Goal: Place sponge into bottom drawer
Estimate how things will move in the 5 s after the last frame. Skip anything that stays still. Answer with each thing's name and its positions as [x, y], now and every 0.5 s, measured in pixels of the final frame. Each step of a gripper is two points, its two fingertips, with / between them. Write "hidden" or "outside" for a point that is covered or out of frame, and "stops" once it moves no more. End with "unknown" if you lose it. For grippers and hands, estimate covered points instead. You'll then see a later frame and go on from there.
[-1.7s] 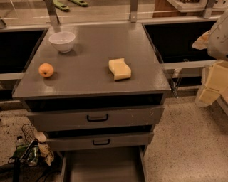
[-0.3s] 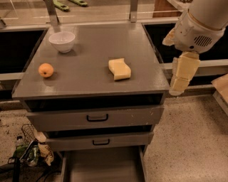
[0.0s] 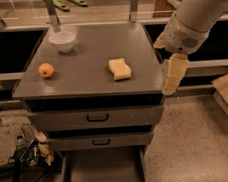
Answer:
robot gripper: [155, 46]/[166, 93] [153, 45]/[165, 92] [145, 40]/[160, 84] [134, 36]/[150, 77] [132, 35]/[147, 75] [131, 38]/[145, 76] [125, 46]/[139, 78] [124, 46]/[138, 78] [119, 43]/[131, 73] [118, 45]/[130, 75] [117, 52]/[129, 81]

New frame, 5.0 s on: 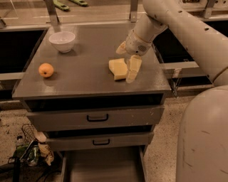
yellow sponge: [120, 69] [120, 69] [120, 69] [120, 69] [120, 69] [120, 71] [120, 71] [119, 70] [118, 68] [120, 59] [123, 55]
robot gripper: [117, 52]/[129, 81] [114, 52]/[126, 81] [112, 54]/[124, 82] [111, 55]/[123, 83] [110, 59]/[121, 83] [110, 62]/[119, 82] [110, 63]/[118, 81] [110, 62]/[117, 80] [108, 60]/[116, 77] [108, 50]/[117, 69] [110, 45]/[121, 68]

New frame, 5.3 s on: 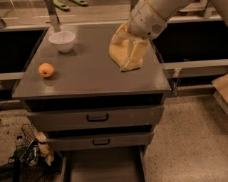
yellow sponge: [125, 55] [131, 61] [130, 69] [127, 78] [124, 87] [126, 99] [127, 104] [130, 127] [130, 143] [127, 148] [125, 152]
robot gripper: [111, 43]/[124, 70] [116, 49]/[130, 77] [116, 57]/[130, 85] [112, 66]/[127, 94] [109, 75]/[125, 104] [111, 87]/[127, 116] [112, 92]/[129, 121] [116, 113]/[133, 145] [117, 129]/[134, 162] [114, 133]/[130, 166] [112, 137]/[127, 169]

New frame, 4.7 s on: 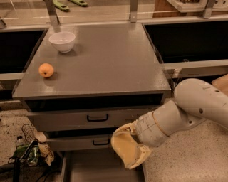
yellow sponge: [126, 149] [124, 153] [121, 156] [120, 160] [121, 163] [123, 166] [124, 168] [123, 168] [123, 167] [122, 166] [121, 168]
robot gripper: [114, 135]/[129, 167] [112, 139]/[126, 170] [110, 143]/[123, 173] [109, 146]/[122, 175] [110, 149]/[122, 177] [112, 152]/[123, 180] [114, 155]/[124, 181] [113, 155]/[123, 181] [114, 155]/[121, 181] [113, 155]/[119, 179] [113, 158]/[118, 181]

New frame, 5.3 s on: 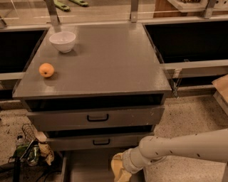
yellow sponge: [120, 170] [119, 172] [118, 173] [118, 174] [119, 174] [119, 175] [119, 175] [116, 172] [115, 171] [115, 174] [116, 176]
robot gripper: [113, 160]/[117, 181] [112, 163]/[115, 181] [111, 164]/[114, 181] [112, 165]/[114, 181] [113, 166]/[113, 181] [113, 167]/[113, 181] [114, 167]/[113, 181] [111, 165]/[109, 180] [110, 165]/[108, 180] [111, 167]/[107, 181] [111, 170]/[108, 181]

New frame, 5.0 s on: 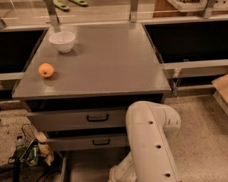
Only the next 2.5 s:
robot gripper: [111, 170]/[108, 181] [112, 171]/[107, 181] [113, 168]/[107, 181] [114, 164]/[106, 181] stops

